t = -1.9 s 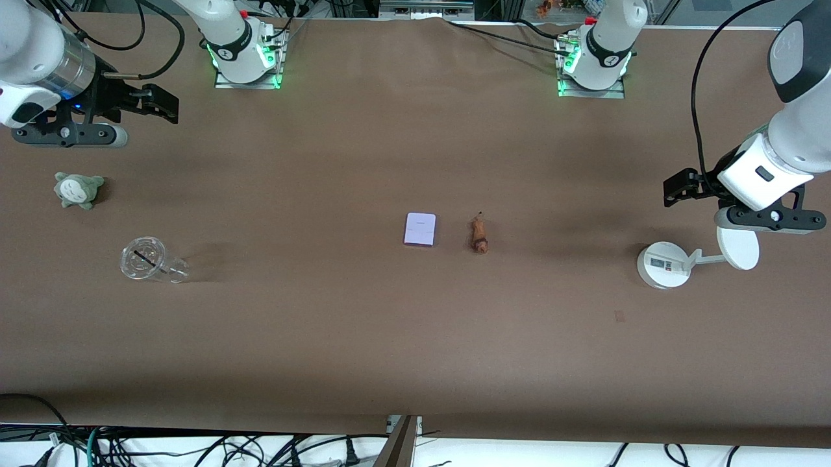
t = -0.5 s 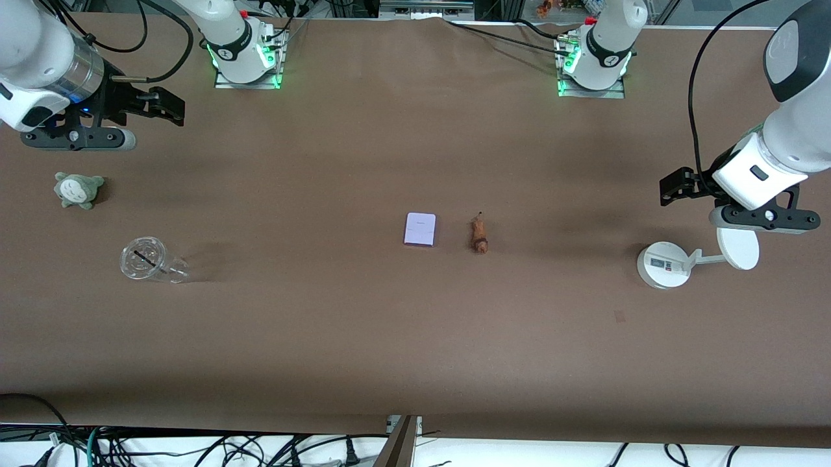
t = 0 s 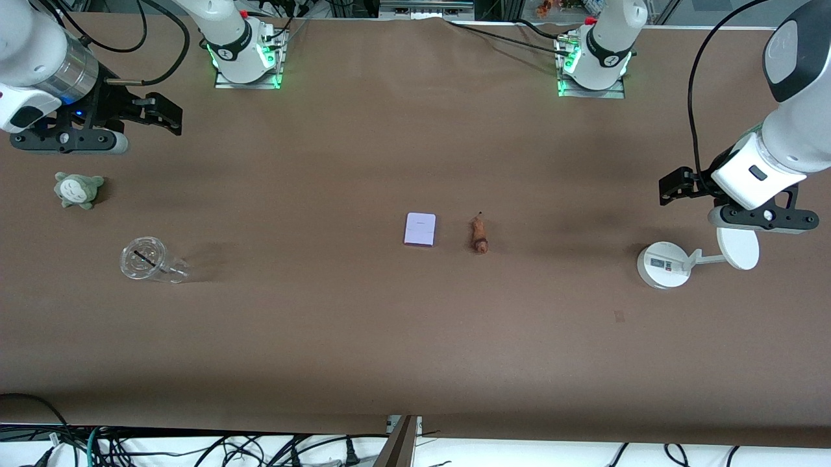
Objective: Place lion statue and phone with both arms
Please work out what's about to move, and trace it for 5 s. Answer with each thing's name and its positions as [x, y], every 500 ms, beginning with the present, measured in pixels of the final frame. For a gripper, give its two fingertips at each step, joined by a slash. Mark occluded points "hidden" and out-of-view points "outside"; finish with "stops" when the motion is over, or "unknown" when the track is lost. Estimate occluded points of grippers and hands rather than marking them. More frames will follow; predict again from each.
brown lion statue: [479, 235] [479, 235] [479, 235] [479, 235] hidden hidden hidden [580, 252] [587, 254] [595, 257] [604, 261]
robot's left gripper: [663, 200]/[713, 205] [660, 196]/[710, 201] [631, 196]/[678, 202] [558, 220]/[600, 223] [471, 234]/[508, 236] [463, 239]/[493, 242] [471, 242]/[484, 243] [540, 247]/[555, 247] [591, 257]/[605, 256] [600, 265]/[614, 265] [592, 267]/[621, 270]
robot's right gripper: [125, 131]/[177, 131] [132, 134]/[184, 133] [197, 156]/[246, 155] [178, 151]/[229, 152] [168, 144]/[219, 147] [164, 143]/[215, 145] [164, 143]/[215, 144] [201, 155]/[249, 153] [299, 186]/[341, 188] [357, 209]/[395, 212] [377, 227]/[412, 229]

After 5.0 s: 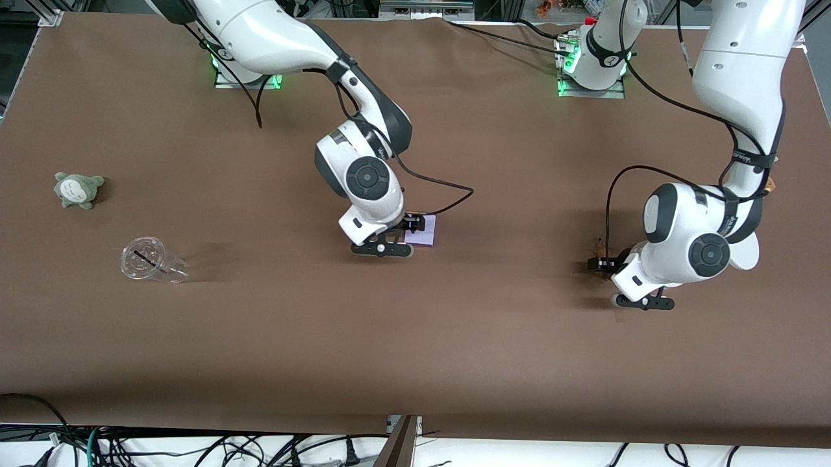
lavender folded phone: [419, 230] [419, 230] [419, 230] [419, 230] [365, 220] [291, 209] [230, 219] [225, 240] [225, 249] [225, 254] [227, 259]
robot's left gripper: [591, 267]/[619, 269] [625, 253]/[668, 258] [678, 227]/[732, 232] [686, 230]/[741, 233] [682, 198]/[736, 201] [678, 193]/[731, 196] stops
robot's right gripper: [376, 227]/[412, 229] [391, 228]/[425, 229] [404, 229]/[436, 232] [406, 233]/[434, 235] [353, 234]/[386, 235] [267, 213]/[305, 212] [209, 230]/[244, 223] [208, 250]/[238, 242] [211, 258]/[238, 250] [212, 261]/[240, 254] [214, 264]/[242, 262]

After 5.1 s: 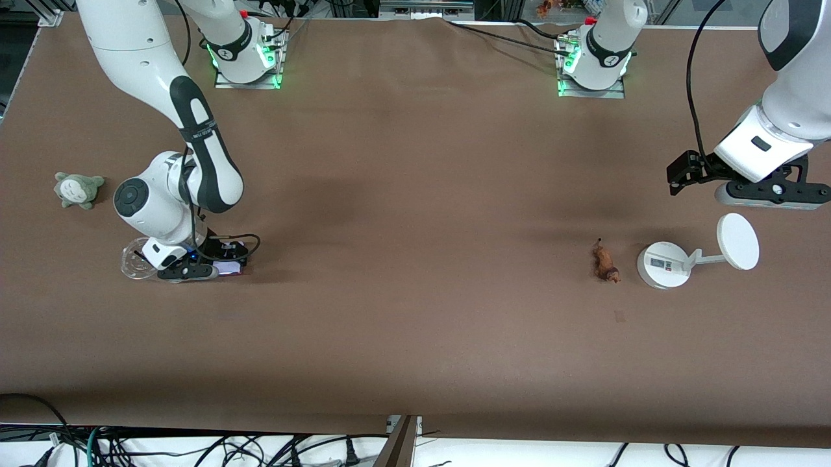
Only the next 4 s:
robot's right gripper: [215, 264]/[243, 262] [216, 265]/[243, 263] [212, 266]/[244, 265] [215, 251]/[247, 248] [162, 184]/[204, 182] [125, 139]/[175, 138] [124, 139]/[174, 137] [122, 132]/[170, 132] [100, 126]/[150, 122]

